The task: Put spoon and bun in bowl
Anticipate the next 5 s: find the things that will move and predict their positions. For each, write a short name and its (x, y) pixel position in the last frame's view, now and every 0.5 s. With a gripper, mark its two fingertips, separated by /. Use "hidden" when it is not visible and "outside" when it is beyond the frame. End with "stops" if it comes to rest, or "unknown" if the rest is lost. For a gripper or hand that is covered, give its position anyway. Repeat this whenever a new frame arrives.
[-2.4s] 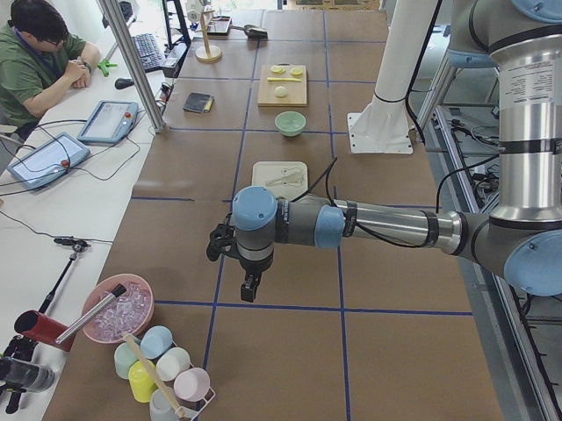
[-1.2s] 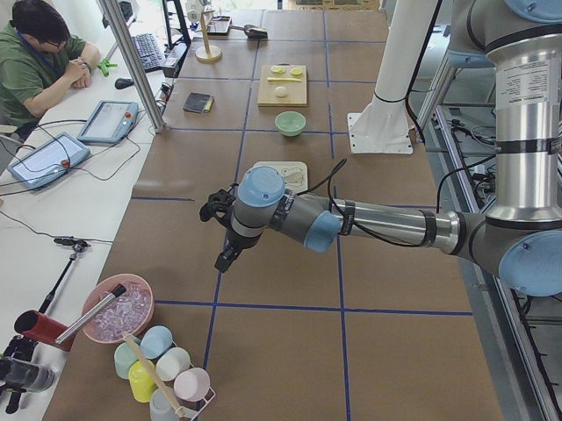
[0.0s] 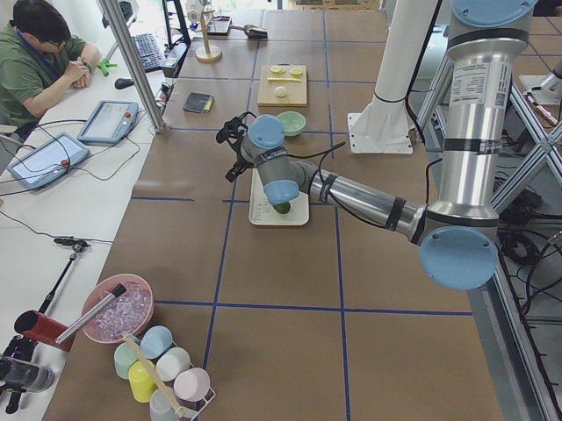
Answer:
white spoon: hidden hidden (286, 178) (286, 178) (286, 178) (286, 178) (284, 166) (282, 154) (281, 140) (285, 121) (285, 126)
robot's left gripper: (232, 177)/(251, 159) (257, 179)/(266, 158) (272, 187)/(272, 169) (275, 186)/(274, 174) (277, 186)/(276, 176) (279, 186)/(278, 177) (279, 182)/(279, 178) (278, 172)/(278, 169) (276, 141)/(275, 138) (283, 124)/(281, 122) (288, 126)/(284, 118)

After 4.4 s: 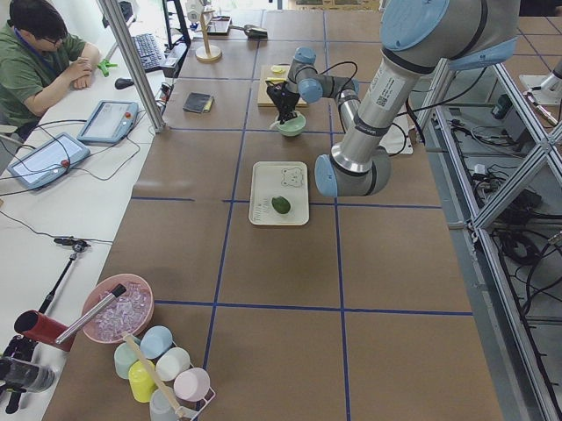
robot's left gripper: (282, 125)/(280, 122) (287, 125)/(284, 120) (288, 126)/(286, 111) (259, 134)/(267, 119) (231, 182)/(245, 165) (229, 265)/(242, 239) (237, 290)/(248, 261) (243, 292)/(253, 263) (248, 290)/(257, 261) stops
robot's right gripper: (273, 4)/outside (273, 4)/outside (273, 2)/outside (274, 3)/outside (269, 22)/(265, 15) (268, 43)/(265, 35) (279, 73)/(275, 62) (281, 92)/(277, 81) (282, 94)/(278, 85) (282, 92)/(281, 88) (281, 94)/(281, 94)

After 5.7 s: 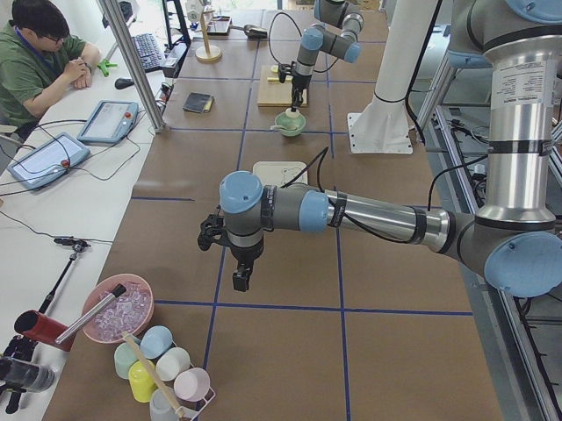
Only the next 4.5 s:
robot's right gripper: (292, 112)/(292, 110) (290, 111)/(288, 102) (264, 75)/(260, 64) (257, 25)/(250, 17) (275, 9)/(270, 2) (288, 8)/(285, 1) stops

